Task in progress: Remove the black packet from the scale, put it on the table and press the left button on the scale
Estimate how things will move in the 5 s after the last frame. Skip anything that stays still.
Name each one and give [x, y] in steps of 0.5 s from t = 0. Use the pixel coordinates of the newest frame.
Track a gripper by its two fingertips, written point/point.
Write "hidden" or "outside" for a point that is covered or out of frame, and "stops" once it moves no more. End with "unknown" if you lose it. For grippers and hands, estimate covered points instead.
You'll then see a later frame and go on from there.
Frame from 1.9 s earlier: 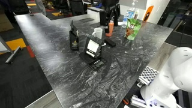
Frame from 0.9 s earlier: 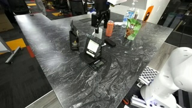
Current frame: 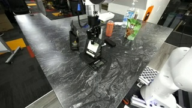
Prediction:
black packet with white label: [94, 46] [94, 47] [99, 44] [110, 44] [119, 45] [121, 47] stops
gripper: [97, 40]/[93, 44] [95, 43]/[94, 44] [99, 40]/[99, 40] [111, 40]/[111, 40] [120, 41]/[119, 42] [122, 41]/[120, 43] [122, 36]/[115, 41] [118, 31]/[110, 37] [104, 44]/[101, 46] [93, 50]/[93, 50] [93, 50]/[93, 50]

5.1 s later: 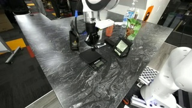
gripper: [93, 50]/[93, 50] [92, 54]/[92, 54] [93, 58]/[93, 58] [93, 62]/[93, 62] [94, 64]/[94, 64] [94, 65]/[94, 65] [93, 66]/[93, 66] [93, 66]/[93, 66] [93, 66]/[93, 66] [92, 64]/[92, 64] [91, 57]/[91, 57]

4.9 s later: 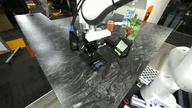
gripper: [91, 58]/[91, 58] [90, 51]/[90, 51] [87, 46]/[87, 46] [87, 46]/[87, 46] [87, 46]/[87, 46] [87, 40]/[83, 43] [86, 26]/[75, 30] [85, 19]/[71, 21] [81, 15]/[66, 12] [79, 15]/[65, 10] [79, 23]/[66, 18]

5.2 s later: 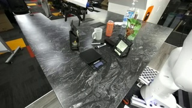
black bag with yellow logo: [74, 37] [74, 37] [74, 37] [72, 35] [73, 31] [77, 33] [83, 41] [89, 42] [91, 42] [91, 42] [89, 43]
gripper: [79, 25]/[67, 21] [77, 27]/[69, 25] [73, 29]/[73, 29] [70, 25]/[70, 25] [70, 20]/[70, 20] [74, 21]/[74, 21] [81, 29]/[81, 29] [88, 31]/[88, 31] [91, 32]/[91, 32] [89, 32]/[89, 32] [87, 33]/[87, 33]

